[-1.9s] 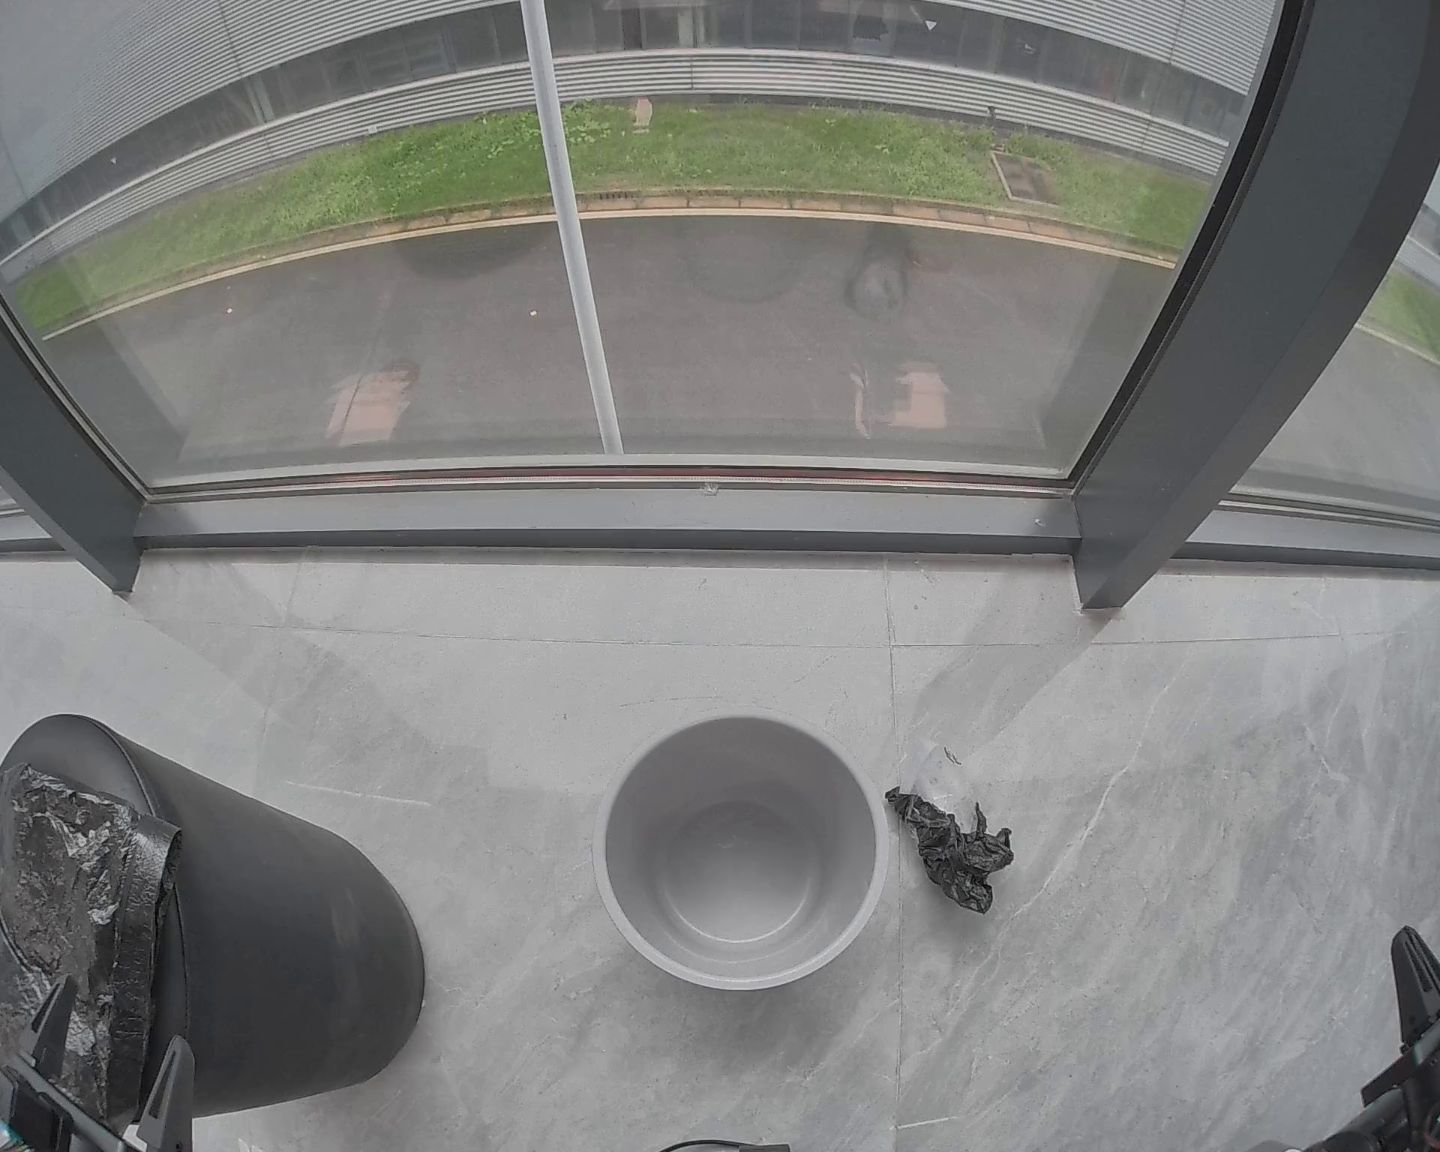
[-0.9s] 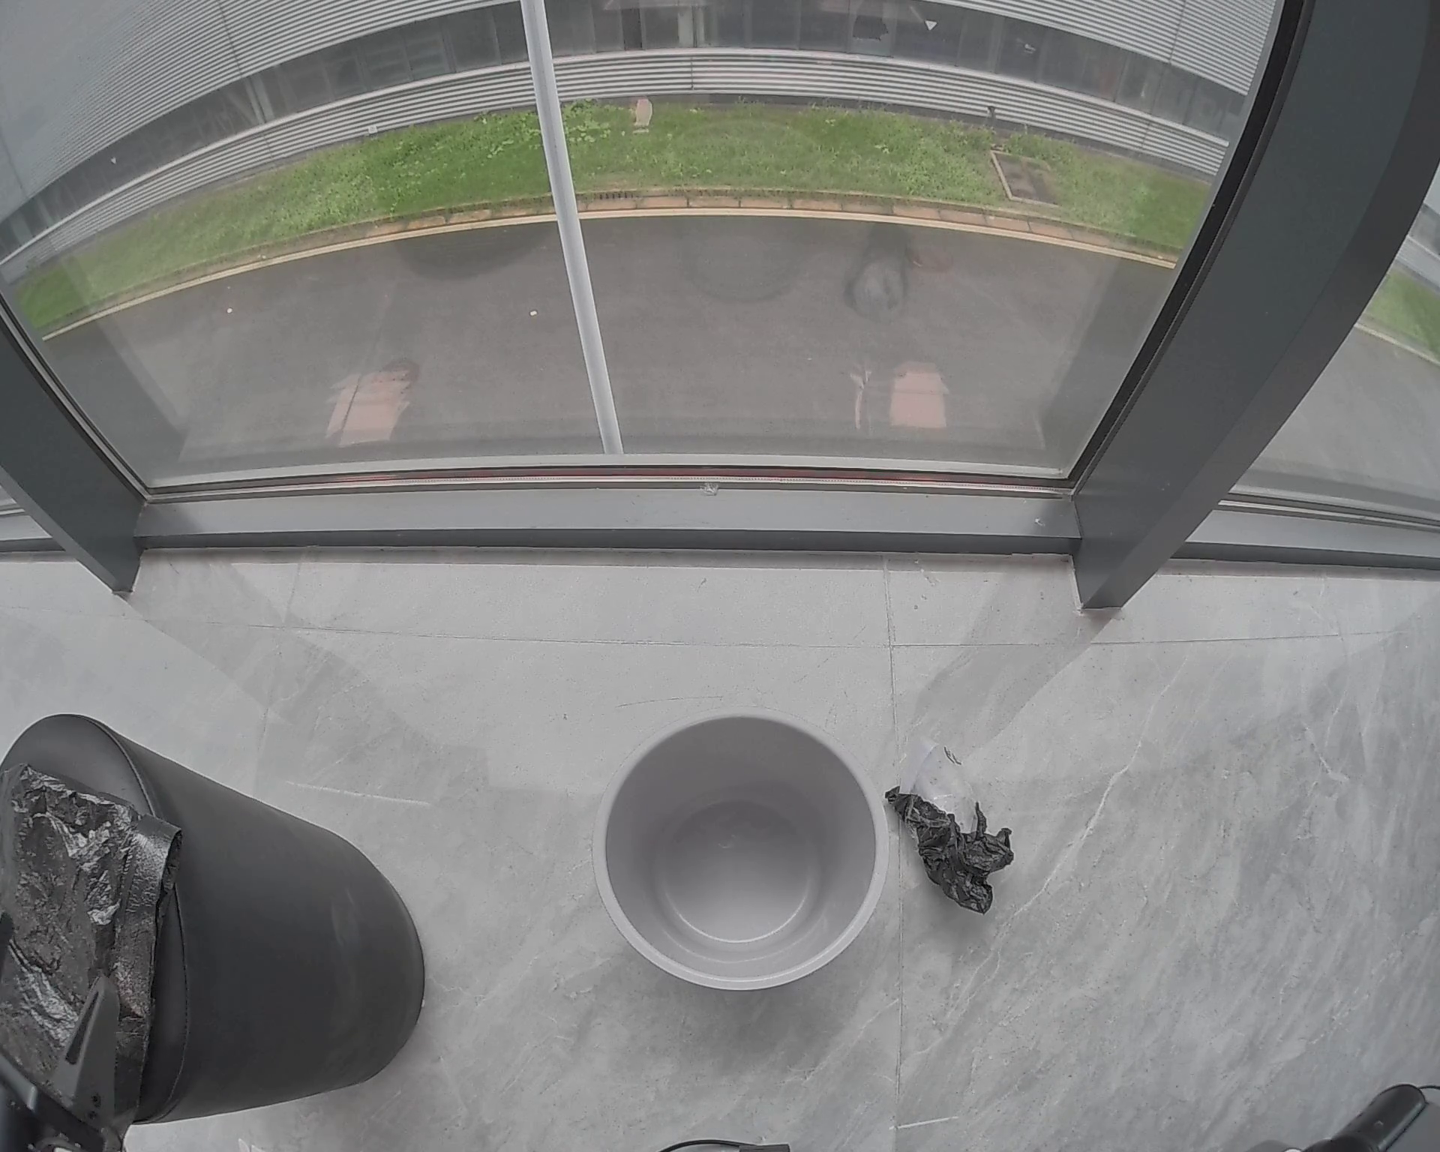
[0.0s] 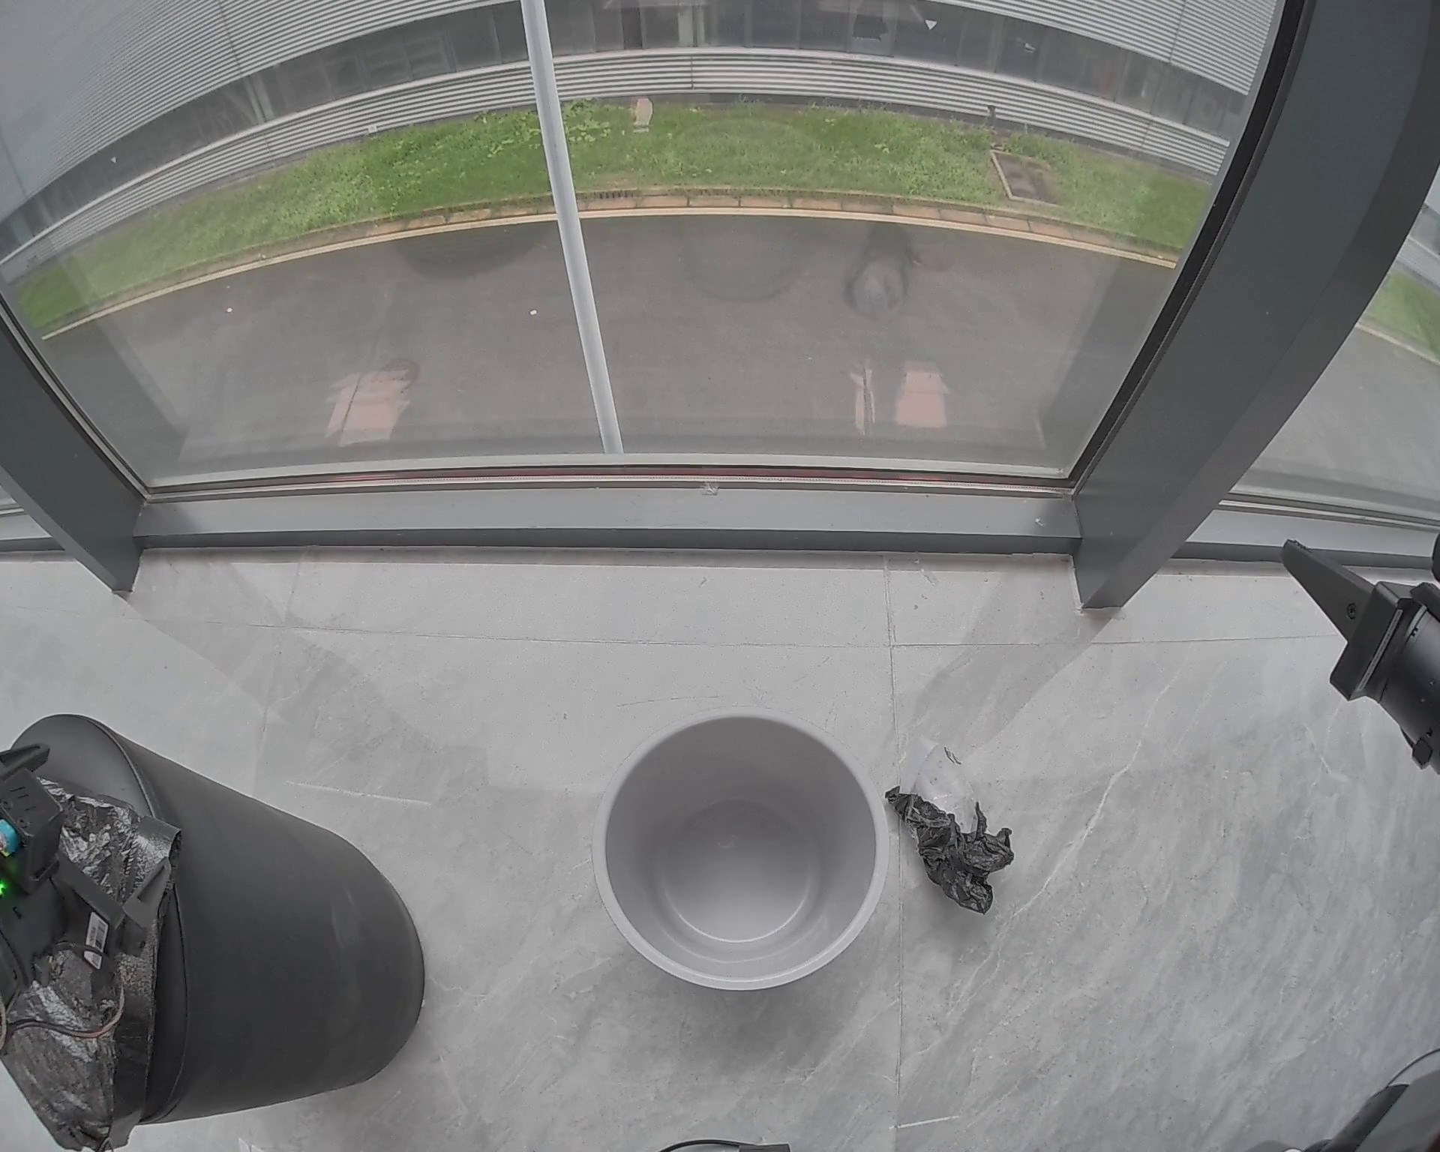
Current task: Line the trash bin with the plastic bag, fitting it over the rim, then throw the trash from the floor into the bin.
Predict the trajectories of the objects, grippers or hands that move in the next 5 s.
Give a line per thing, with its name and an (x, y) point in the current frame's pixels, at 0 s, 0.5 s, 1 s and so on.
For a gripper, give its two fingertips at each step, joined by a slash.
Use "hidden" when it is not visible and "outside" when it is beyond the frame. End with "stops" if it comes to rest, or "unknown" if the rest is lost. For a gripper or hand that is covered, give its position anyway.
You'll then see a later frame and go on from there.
black plastic bin bag: (79, 945) (79, 945) (79, 945) (80, 947) (83, 958) (97, 891) (281, 641) (378, 611) (475, 580) (485, 575) (442, 558)
robot's left gripper: (53, 756)/(164, 863) (85, 791)/(190, 894) (91, 771)/(194, 867) (125, 806)/(161, 840) (146, 804)/(151, 807) (155, 662)/(159, 658) (344, 374)/(348, 366) (424, 334)/(428, 324) (451, 343)/(456, 334) (436, 319)/(441, 309) (402, 309)/(407, 298)
robot's right gripper: (1290, 549)/(1293, 549) (1284, 550)/(1287, 551) (1278, 559)/(1280, 560) (1275, 561)/(1278, 562) (1274, 569)/(1278, 569) (1273, 553)/(1277, 554) (1080, 548)/(1086, 548) (910, 638)/(918, 635) (812, 763)/(823, 757) (686, 843)/(842, 752) (563, 744)/(713, 672)

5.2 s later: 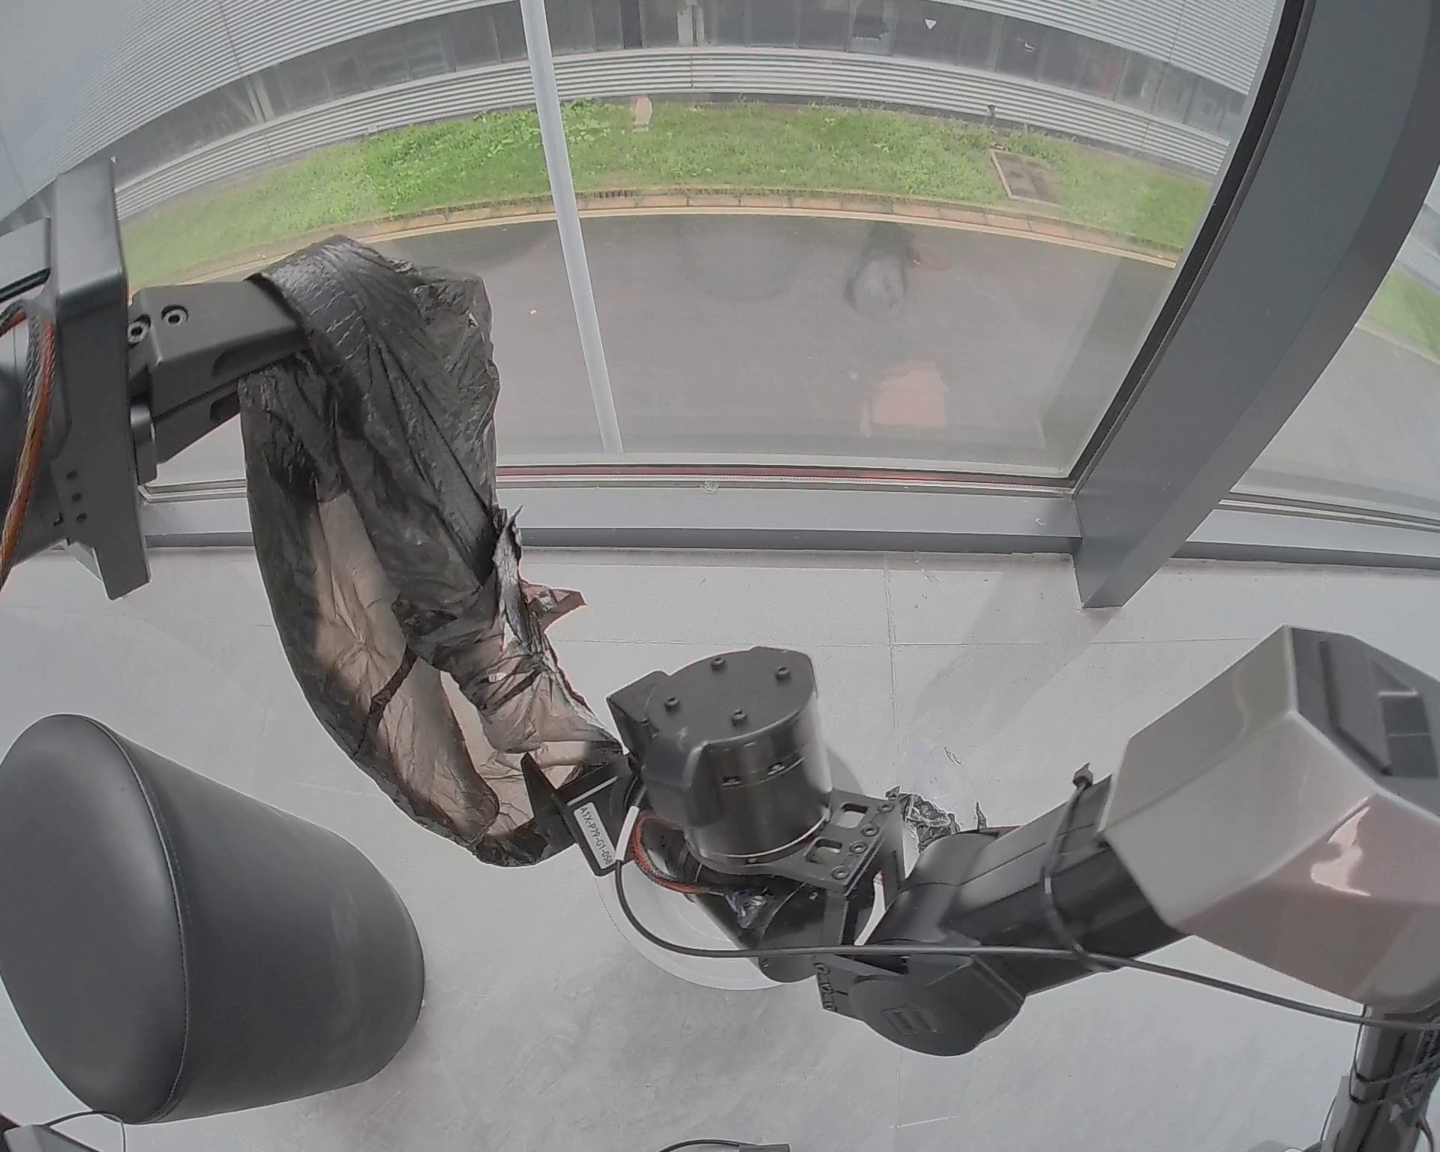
black plastic bin bag: (414, 549) (408, 530) (513, 706) (641, 869) (684, 929) (682, 886) (680, 844) (686, 832) (693, 821) (711, 863) (723, 881)
robot's left gripper: (379, 319)/(382, 307) (349, 312)/(352, 300) (413, 473)/(417, 465) (512, 692)/(516, 687) (589, 785)/(594, 781) (594, 749)/(598, 745) (599, 707)/(602, 703) (610, 678)/(613, 674) (607, 720)/(610, 716) (612, 832)/(616, 829) (622, 852)/(626, 849)
robot's right gripper: (535, 758)/(671, 687) (592, 794)/(637, 768) (712, 891)/(717, 887) (811, 1021)/(815, 1015) (826, 1012)/(830, 1008) (810, 938)/(814, 935) (781, 861)/(785, 859) (763, 799)/(767, 797) (778, 833)/(782, 831) (835, 906)/(839, 903) (874, 934)/(878, 931)

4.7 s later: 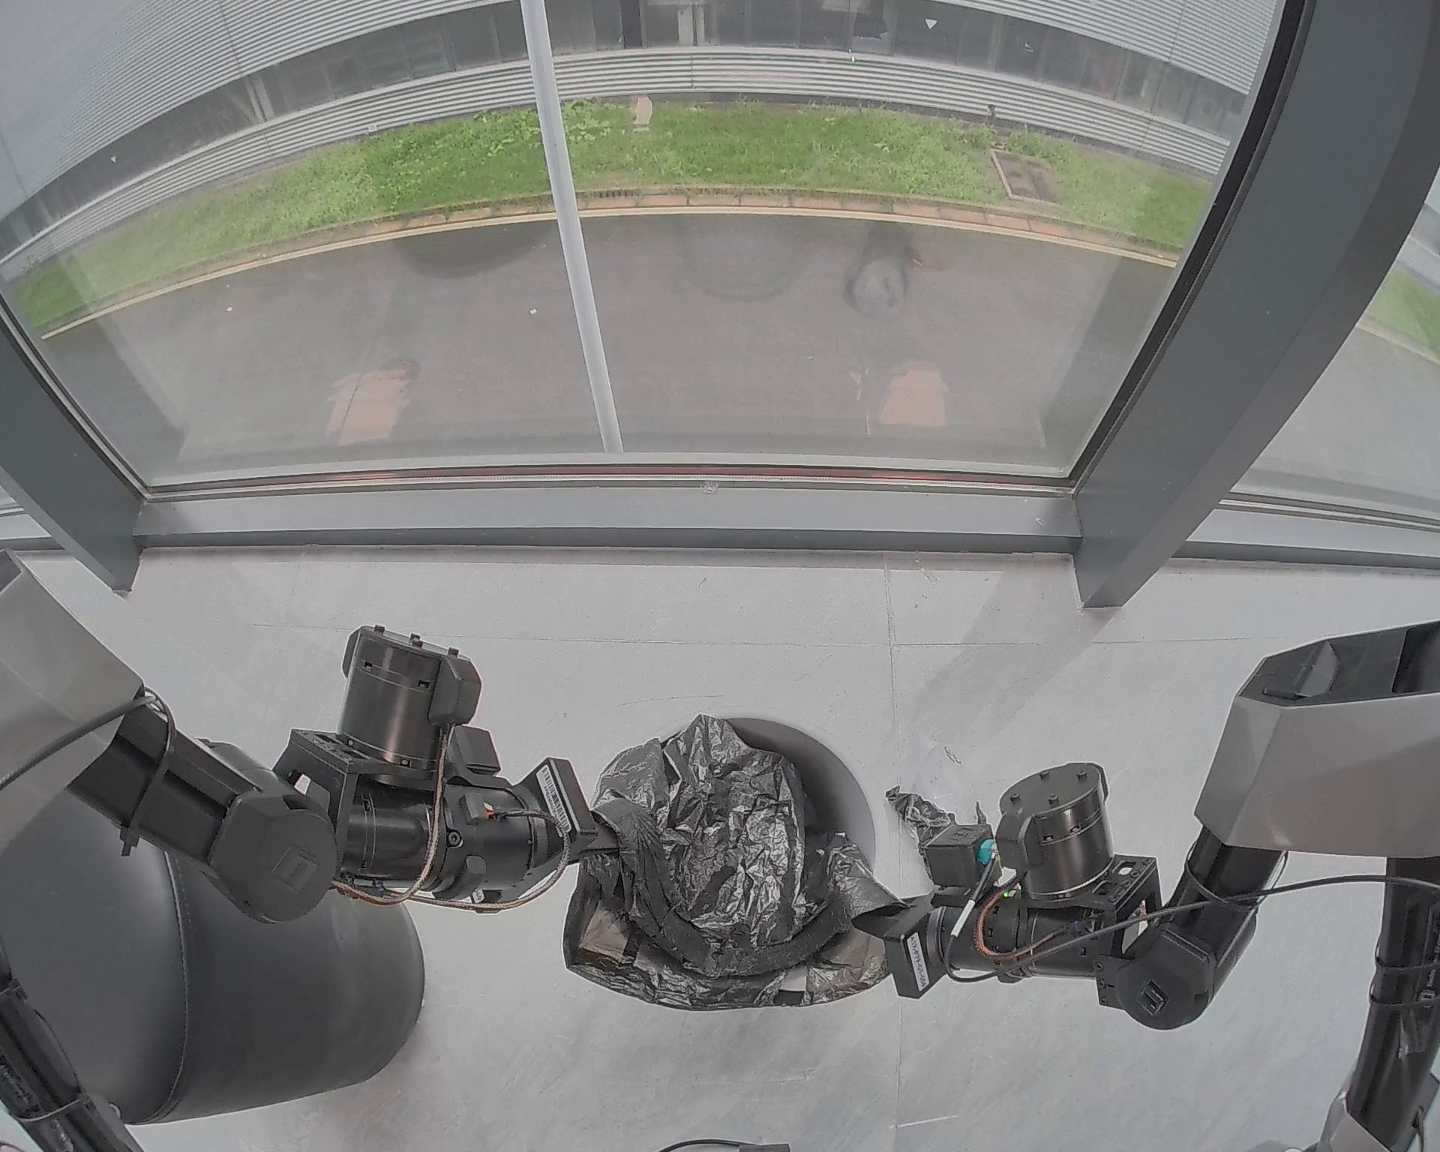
black plastic bin bag: (718, 880) (727, 882) (736, 886) (745, 891) (740, 888) (733, 879) (731, 877) (732, 875) (734, 869) stops
robot's left gripper: (621, 848)/(625, 845) (624, 847)/(628, 844) (622, 846)/(626, 843) (622, 849)/(625, 846) (622, 850)/(626, 847) (621, 845)/(625, 841) (622, 842)/(625, 839) (621, 843)/(625, 839) (619, 837)/(622, 833) (611, 809)/(615, 805) (614, 798)/(617, 795)
robot's right gripper: (856, 915)/(860, 912) (887, 935)/(891, 932) (898, 935)/(902, 933) (912, 959)/(915, 956) (885, 991)/(948, 942) (843, 923)/(937, 850) (692, 930)/(786, 841) (682, 941)/(771, 856) (707, 870)/(806, 798) (741, 842)/(848, 769) (795, 787)/(906, 721)

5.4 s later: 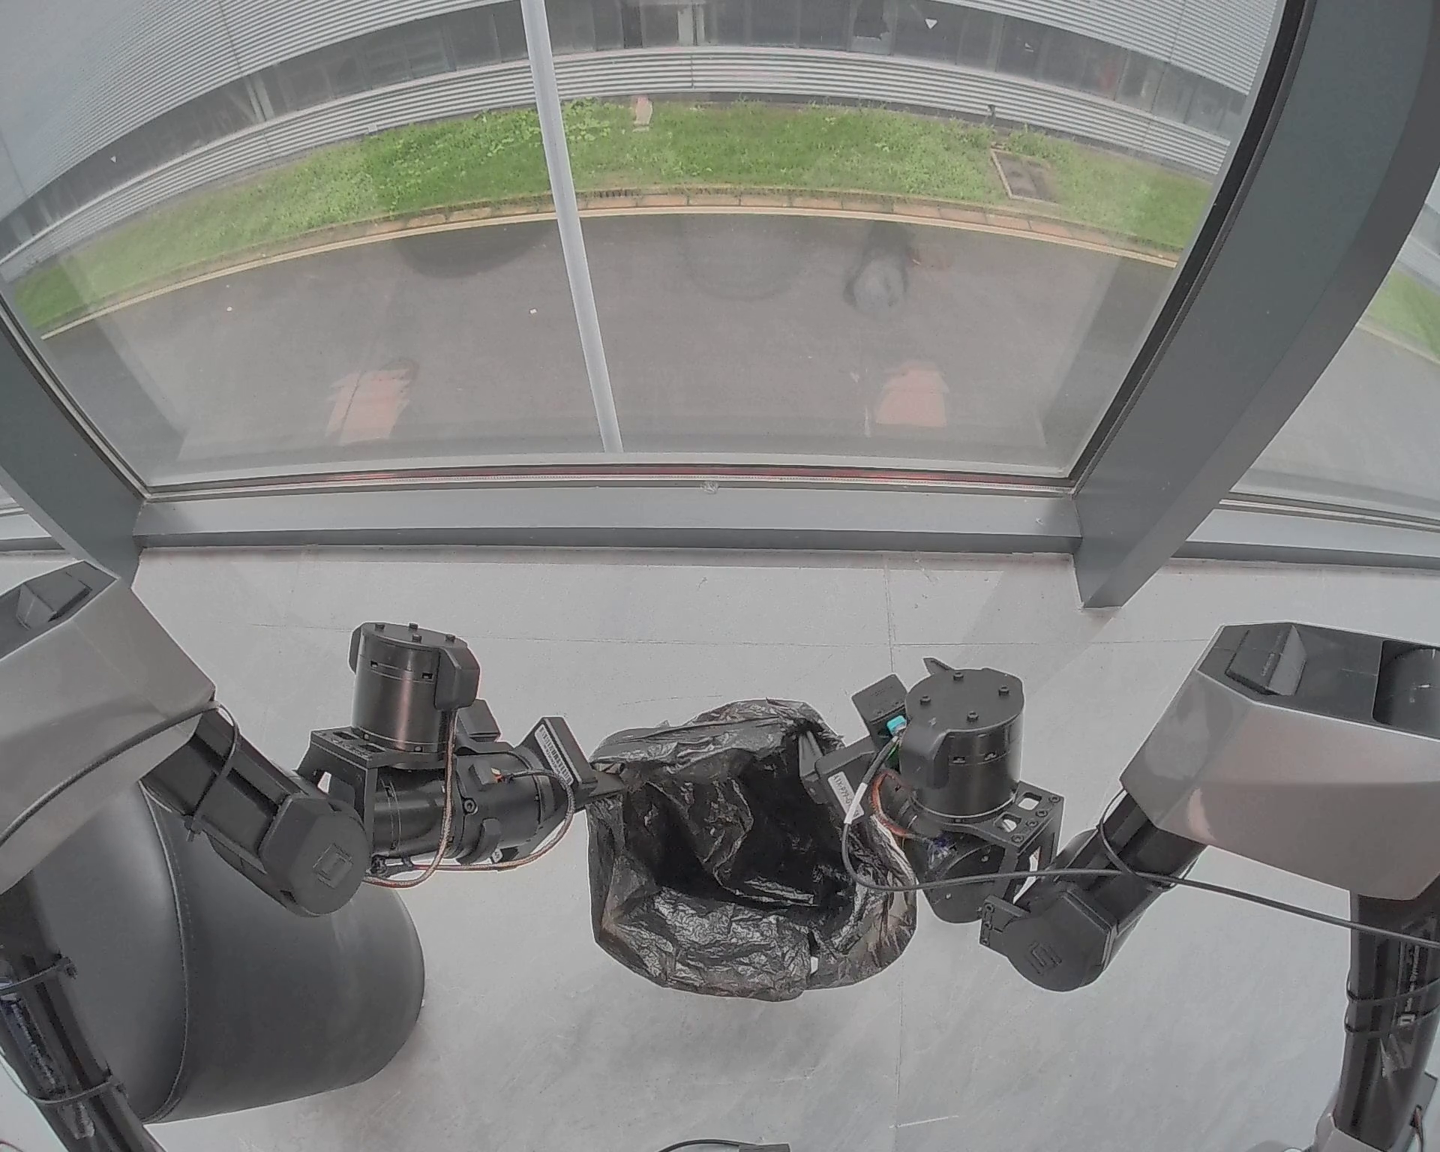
robot's left gripper: (619, 791)/(622, 788) (607, 779)/(611, 776) (584, 772)/(587, 770) (579, 785)/(599, 771) (547, 790)/(620, 736) (530, 794)/(609, 748) (540, 790)/(621, 747) (534, 786)/(616, 751) (515, 783)/(594, 746) (504, 812)/(582, 776) (512, 831)/(591, 801)
robot's right gripper: (813, 726)/(927, 668) (819, 702)/(930, 648) (807, 694)/(916, 644) (811, 694)/(920, 645) (826, 687)/(934, 640) (821, 681)/(929, 636) (811, 687)/(918, 641) (807, 682)/(914, 639) stops

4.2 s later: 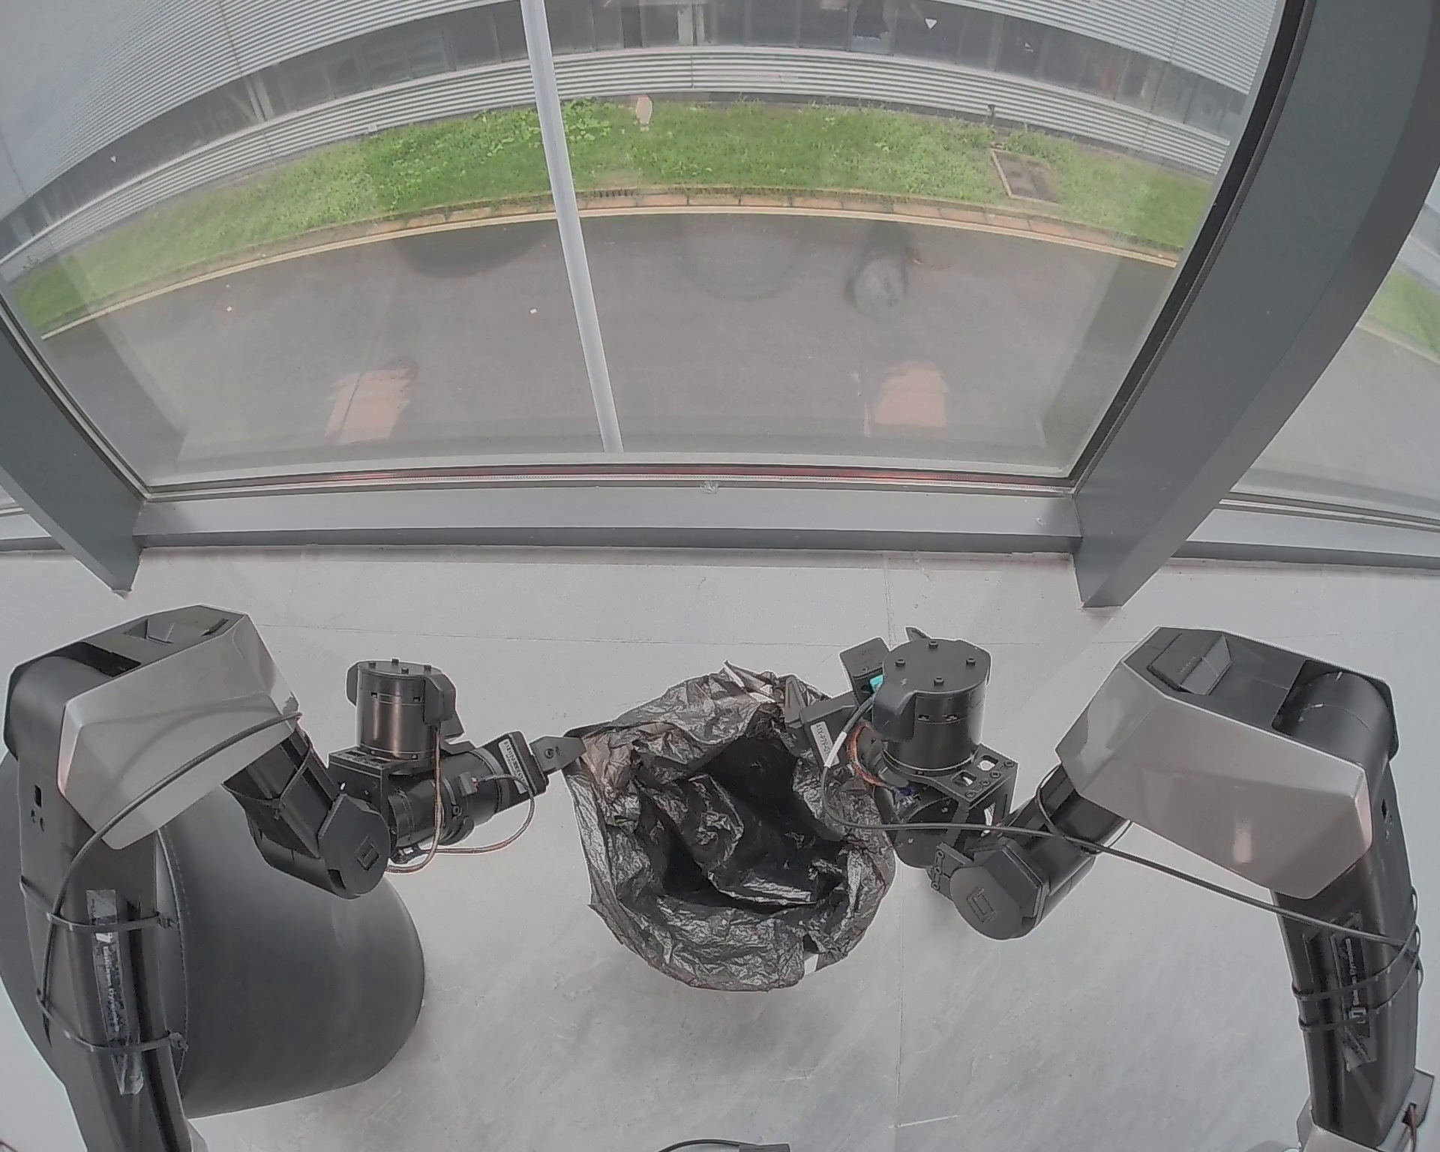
robot's left gripper: (503, 788)/(581, 751) (507, 825)/(585, 790) (507, 835)/(589, 810) (495, 826)/(579, 792) (480, 805)/(565, 754) (461, 759)/(544, 701) (456, 755)/(537, 697) (462, 767)/(543, 710) (465, 772)/(546, 715) (482, 781)/(561, 729) (526, 853)/(601, 816)
robot's right gripper: (798, 680)/(908, 637) (800, 681)/(908, 638) (800, 679)/(909, 635) (814, 683)/(927, 637) (726, 749)/(839, 696) (643, 745)/(756, 698) (635, 780)/(743, 732) (645, 785)/(747, 740) (664, 809)/(773, 762) (856, 873)/(971, 823) (938, 768)/(1036, 730)

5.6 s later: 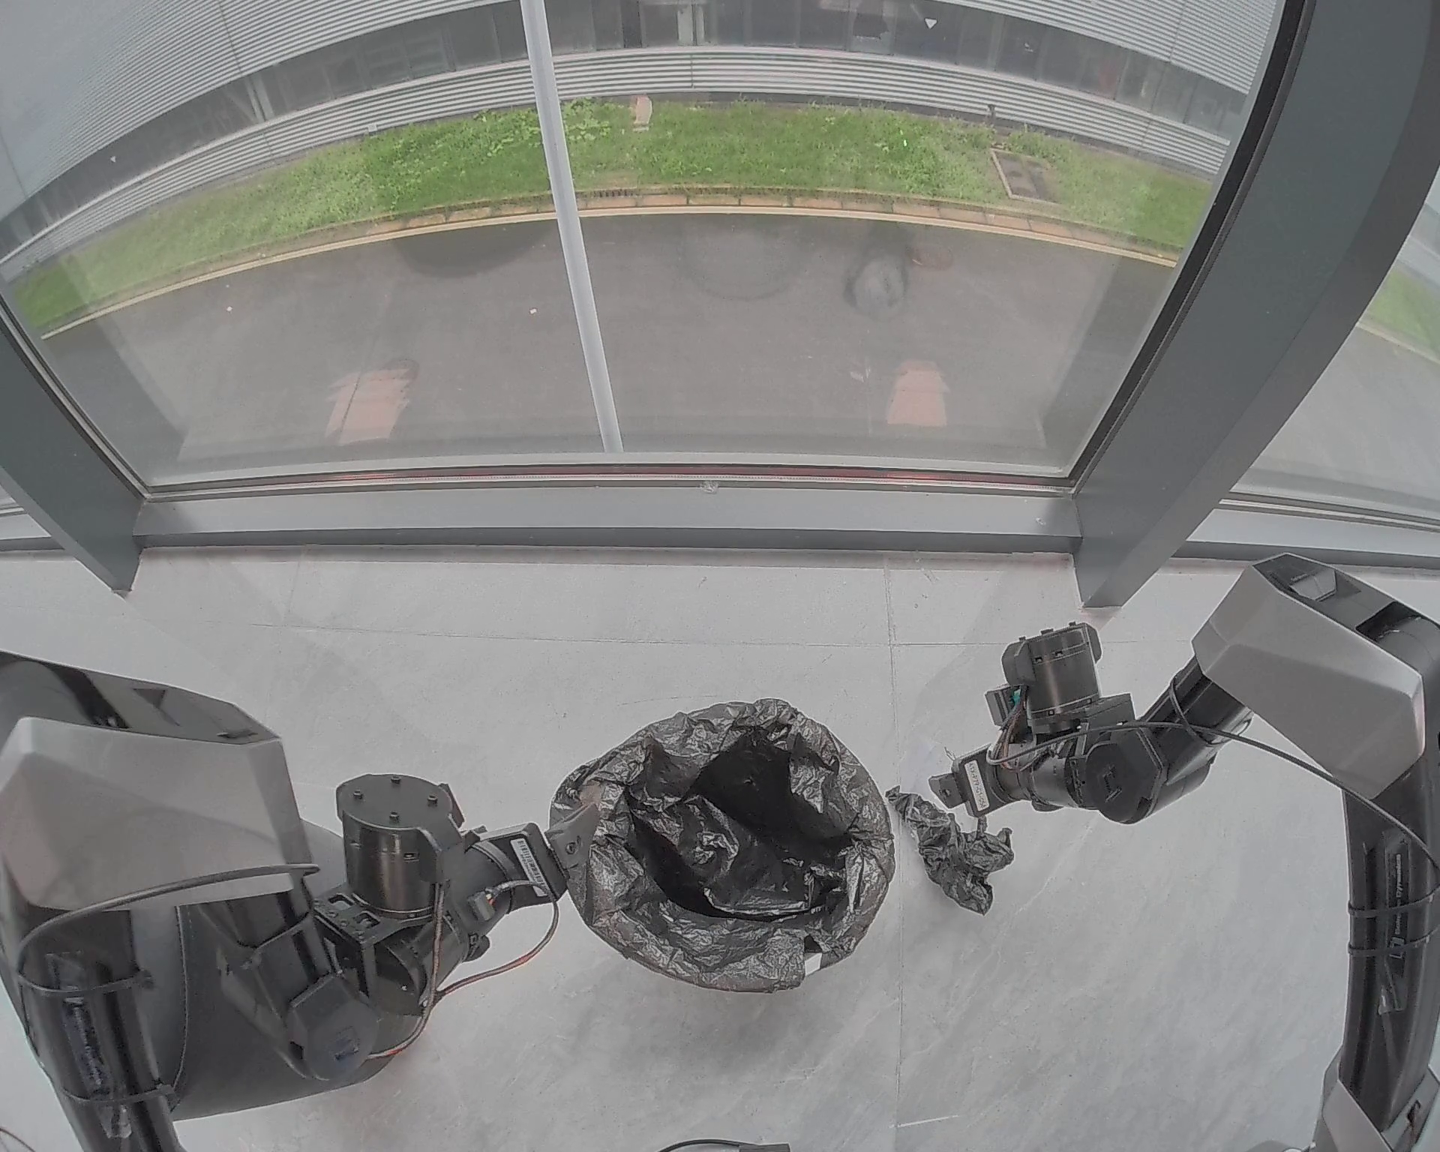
crumpled black plastic scrap: (954, 851) (954, 851) (954, 851) (954, 851) (952, 852) (958, 850) (980, 792) (1024, 686) (878, 675) (781, 720) (749, 826)
clear plastic wrapper: (938, 783) (938, 783) (938, 783) (938, 783) (938, 783) (947, 785) (968, 719) (1004, 592) (817, 513) (711, 558) (668, 684)
robot's left gripper: (492, 840)/(592, 817) (338, 850)/(453, 842) (237, 835)/(356, 838) (222, 829)/(337, 827) (232, 837)/(345, 831) (242, 842)/(356, 836) (202, 819)/(314, 815) (85, 854)/(197, 886) outside/(66, 913) (8, 966)/(91, 973) (61, 974)/(160, 1023)
robot's right gripper: (937, 782)/(1023, 744) (933, 771)/(1015, 735) (922, 750)/(1000, 719) (905, 785)/(979, 752) (907, 851)/(980, 819) (943, 846)/(962, 838) (966, 797)/(973, 794) (1004, 683)/(1013, 681) (839, 658)/(851, 651) (742, 702)/(755, 694) (714, 784)/(726, 775)

